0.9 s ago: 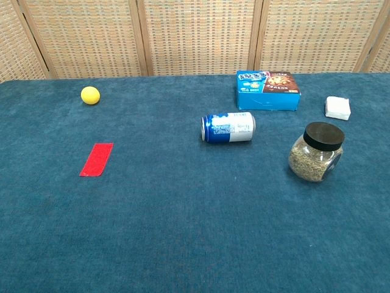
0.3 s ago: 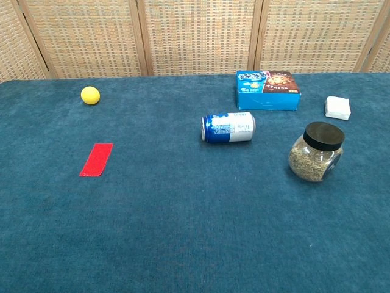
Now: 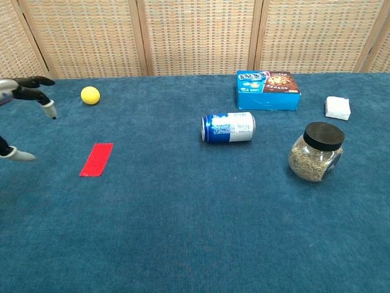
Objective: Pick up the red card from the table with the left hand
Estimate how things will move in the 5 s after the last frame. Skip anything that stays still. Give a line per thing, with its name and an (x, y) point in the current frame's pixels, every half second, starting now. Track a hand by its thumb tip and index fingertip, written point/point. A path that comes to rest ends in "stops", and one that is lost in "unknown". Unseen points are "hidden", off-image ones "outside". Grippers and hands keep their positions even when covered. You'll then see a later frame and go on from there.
left robot hand: (35, 157)/(55, 118) (71, 169)/(83, 140) (76, 174)/(87, 147) (82, 178)/(92, 153) (91, 162)/(100, 138) (85, 168)/(93, 148) (80, 176)/(89, 159) (85, 176)/(92, 162) (87, 173)/(91, 163) (86, 162)/(88, 164) (89, 161)/(91, 164)

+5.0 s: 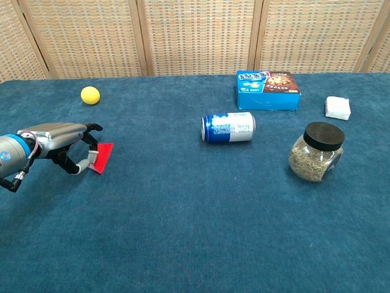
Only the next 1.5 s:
red card: (101, 157) (104, 135) (122, 107) (153, 134)
left robot hand: (89, 161)/(91, 164) (100, 122)/(102, 123) (117, 87)/(120, 87) (144, 104)/(148, 103)

